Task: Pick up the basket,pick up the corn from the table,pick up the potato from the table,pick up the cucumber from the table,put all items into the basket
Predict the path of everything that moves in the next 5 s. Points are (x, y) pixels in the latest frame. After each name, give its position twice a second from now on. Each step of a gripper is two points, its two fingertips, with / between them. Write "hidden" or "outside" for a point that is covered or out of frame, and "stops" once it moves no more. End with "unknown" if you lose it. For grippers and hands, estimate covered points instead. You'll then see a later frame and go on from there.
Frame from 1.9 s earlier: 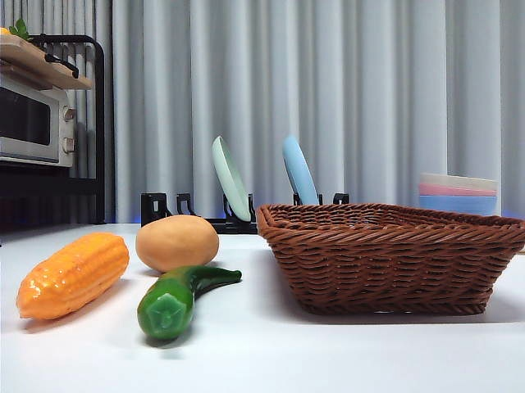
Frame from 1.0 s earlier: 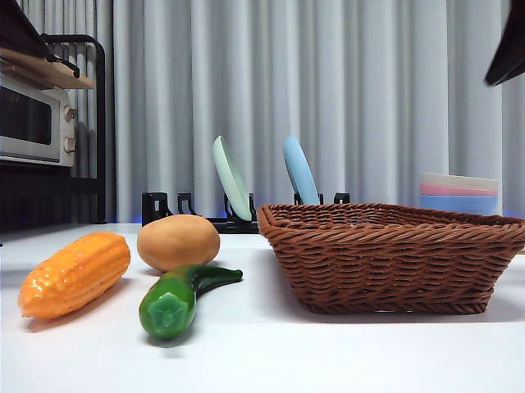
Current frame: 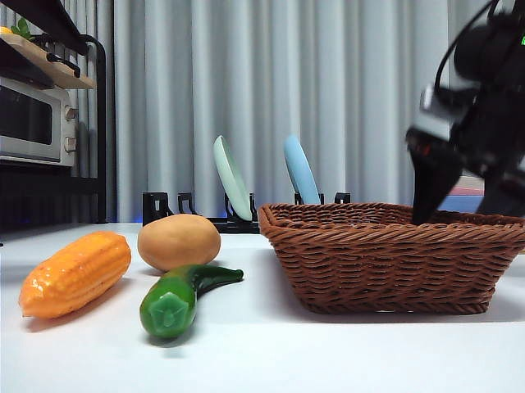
brown wicker basket: (392, 257) (415, 219) (425, 161) (425, 158) (397, 144) (334, 128) (313, 123) (346, 130) (375, 141) (379, 146) (379, 146)
tan potato: (178, 243) (178, 243) (178, 243) (181, 243) hidden (281, 82) (295, 88) (329, 99) (355, 110) (358, 114) (358, 114)
orange-yellow corn cob: (76, 275) (76, 275) (76, 275) (76, 275) (76, 275) (76, 275) (76, 275) (76, 275) (76, 275) (76, 275) (77, 140)
left gripper: (52, 87)/(87, 52) (80, 98)/(128, 59) (153, 197)/(200, 190) (162, 235)/(207, 247) outside (256, 88)/(315, 92) (248, 65)/(316, 47) (151, 56)/(231, 24) (49, 159)/(139, 137) (51, 271)/(136, 265) (59, 149)/(153, 139)
right gripper: (415, 224)/(469, 231) (438, 189)/(454, 191) (451, 133)/(463, 136) (454, 131)/(464, 133) (424, 119)/(435, 121) (369, 101)/(380, 104) (352, 95)/(363, 98) (379, 103)/(391, 106) (403, 113)/(415, 116) (406, 116)/(418, 120) (406, 116)/(418, 120)

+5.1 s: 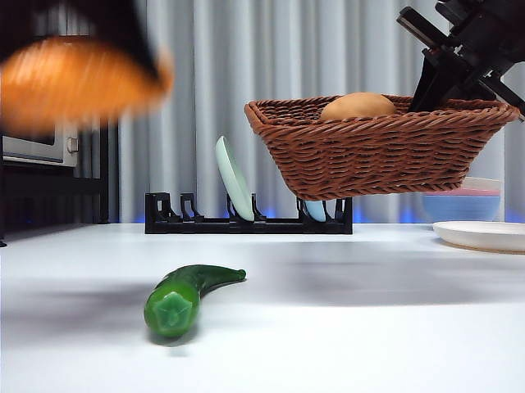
brown wicker basket: (379, 146) (358, 145) (363, 143) (371, 137) (380, 137) (381, 138) (381, 138) (371, 139) (362, 140) (342, 197) (318, 249)
tan potato: (358, 114) (334, 111) (345, 111) (364, 111) (375, 113) (376, 114) (376, 114) (366, 112) (358, 109) (347, 168) (331, 224)
orange-yellow corn cob: (78, 84) (248, 10) (278, 95) (300, 122) (311, 122) (311, 124) (311, 124) (299, 122) (291, 122) (282, 179) (266, 231)
green pepper-shaped cucumber: (184, 296) (184, 296) (184, 296) (184, 296) (184, 296) (175, 266) (125, 105) hidden (300, 76) hidden hidden
left gripper: (57, 94)/(157, 82) (230, 19)/(287, 9) (253, 90)/(304, 88) outside (102, 170)/(202, 158) (132, 273)/(229, 267) (97, 127)/(187, 121) outside (272, 61)/(309, 57) outside outside
right gripper: (406, 116)/(418, 120) (383, 115)/(395, 118) (390, 114)/(402, 117) (400, 111)/(412, 114) (410, 111)/(421, 114) (410, 112)/(421, 115) (410, 112)/(421, 115) (400, 111)/(411, 115) (391, 111)/(402, 115) (378, 169)/(389, 173) (360, 209)/(405, 224)

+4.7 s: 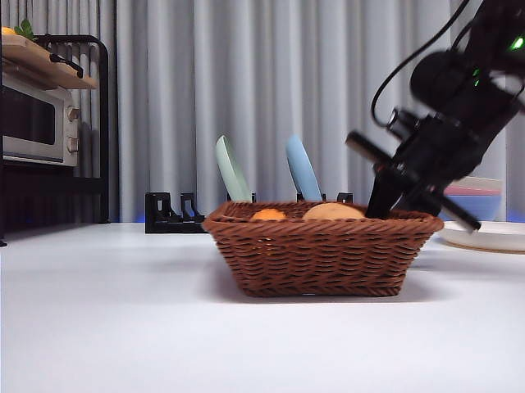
right gripper: (364, 222)/(376, 225) (357, 198)/(430, 223) outside outside outside outside outside outside outside outside outside

